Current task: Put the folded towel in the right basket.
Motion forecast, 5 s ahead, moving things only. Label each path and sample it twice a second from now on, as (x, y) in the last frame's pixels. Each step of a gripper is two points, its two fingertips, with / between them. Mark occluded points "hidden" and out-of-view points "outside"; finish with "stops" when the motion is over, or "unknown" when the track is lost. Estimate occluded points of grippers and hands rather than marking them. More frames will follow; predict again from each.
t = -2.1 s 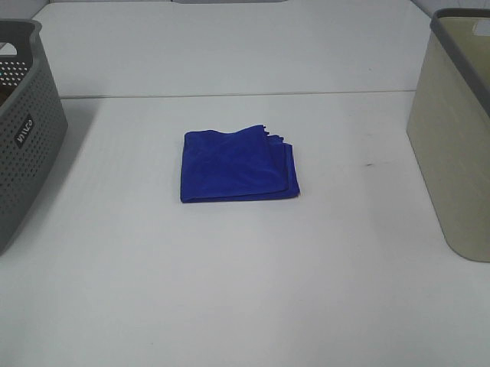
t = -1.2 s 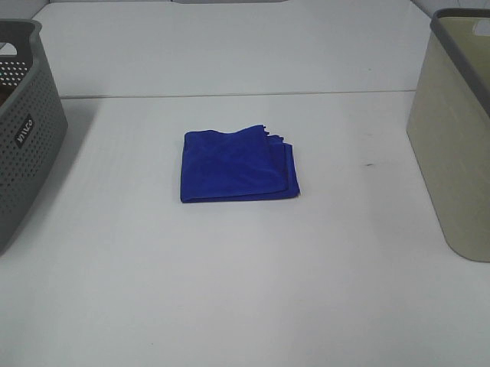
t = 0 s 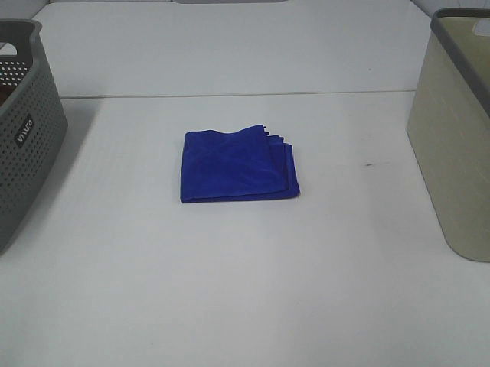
folded blue towel: (238, 165) (238, 165) (238, 165) (238, 165) (238, 165) (238, 165) (238, 165) (238, 165) (206, 170) (186, 159) (288, 98)
black robot gripper: outside outside outside outside outside (329, 71)/(395, 92) (272, 133)/(323, 148) (267, 146)/(313, 163) (226, 159)/(257, 170) (209, 153)/(220, 154) (229, 121)/(238, 122)

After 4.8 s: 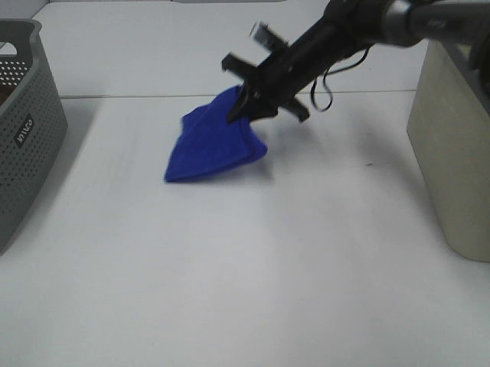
folded blue towel: (216, 138) (397, 36) hidden hidden hidden hidden hidden hidden hidden hidden hidden
black robot gripper: (229, 121)/(238, 122) outside outside outside outside (428, 15)/(487, 17) outside outside outside outside outside

